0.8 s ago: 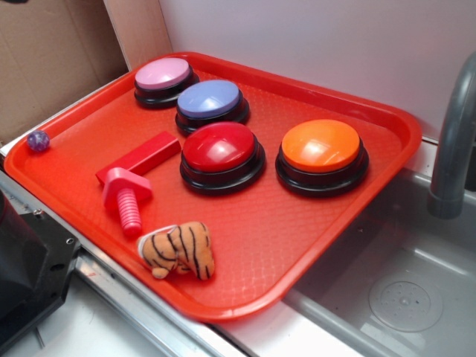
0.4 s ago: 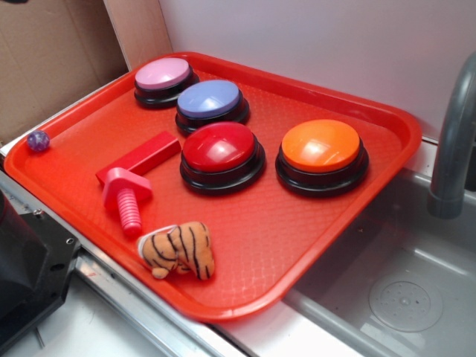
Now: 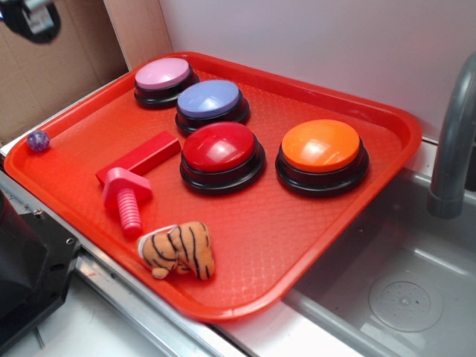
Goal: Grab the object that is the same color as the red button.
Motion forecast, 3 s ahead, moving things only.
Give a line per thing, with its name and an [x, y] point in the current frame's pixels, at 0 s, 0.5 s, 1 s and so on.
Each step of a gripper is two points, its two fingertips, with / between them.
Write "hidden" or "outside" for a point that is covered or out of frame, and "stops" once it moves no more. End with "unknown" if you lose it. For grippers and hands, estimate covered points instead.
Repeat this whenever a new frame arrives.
red rectangular block: [139, 161] [139, 161] [139, 161] [139, 161] [139, 161] [139, 159] [126, 141]
pink toy bolt: [127, 198] [127, 198] [127, 198] [122, 200] [116, 202] stops
robot's right gripper: [21, 25]/[52, 40] [70, 68]/[95, 89] [105, 110]/[128, 132] [129, 141]/[153, 164] [124, 159]/[149, 181] [128, 163]/[150, 179] [116, 141]/[136, 156]

